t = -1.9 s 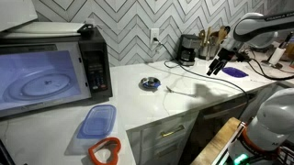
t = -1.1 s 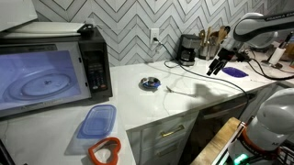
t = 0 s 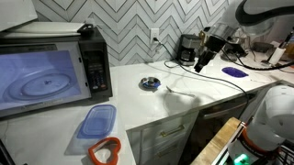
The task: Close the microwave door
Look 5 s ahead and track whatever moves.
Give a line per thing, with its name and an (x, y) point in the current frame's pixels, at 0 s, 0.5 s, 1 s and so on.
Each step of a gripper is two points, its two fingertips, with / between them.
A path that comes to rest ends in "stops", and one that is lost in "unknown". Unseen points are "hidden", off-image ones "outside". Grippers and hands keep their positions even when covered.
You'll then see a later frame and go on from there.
gripper: (195, 70)/(196, 73) (190, 73)/(199, 78) (187, 73)/(198, 80) (172, 73)/(186, 84) (126, 72)/(140, 92) (109, 74)/(122, 96) (79, 92)/(94, 120) (24, 148)/outside outside outside outside

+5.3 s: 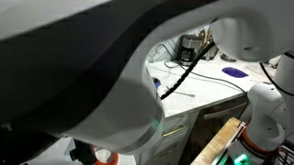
black microwave door: hidden hidden hidden hidden hidden (8, 140) (9, 138) (10, 136) (10, 135) (11, 135) (12, 132)
gripper: outside outside outside outside outside (22, 139)/(21, 139) (34, 128)/(33, 128) (10, 142)/(9, 142) (13, 135)/(12, 135) outside (7, 139)/(7, 139)

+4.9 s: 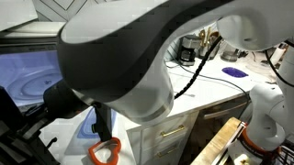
black microwave door: (11, 134) (17, 120) (23, 105) (27, 94) (30, 90) (31, 88) stops
gripper: (5, 139)/(5, 139) (25, 128)/(25, 129) (55, 115)/(55, 115) (64, 101)/(64, 101) (81, 91)/(80, 91) (88, 86)/(88, 86) (112, 106)/(112, 106) (119, 113)/(119, 114) (111, 105)/(111, 105) (84, 104)/(84, 104) (64, 87)/(64, 87)

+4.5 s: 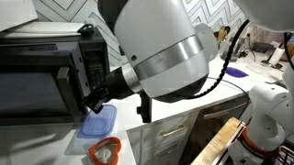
black microwave door: (31, 88) (32, 87) (32, 87) (33, 84) (33, 81) (34, 78) (34, 78) stops
gripper: (82, 103)/(81, 103) (63, 86)/(63, 86) (61, 81)/(61, 81) (70, 74)/(70, 74) (74, 67)/(74, 67) (75, 67)/(75, 67) (75, 67)/(75, 67) (78, 64)/(78, 64) (84, 69)/(84, 69) (107, 61)/(106, 61) (124, 61)/(118, 65)

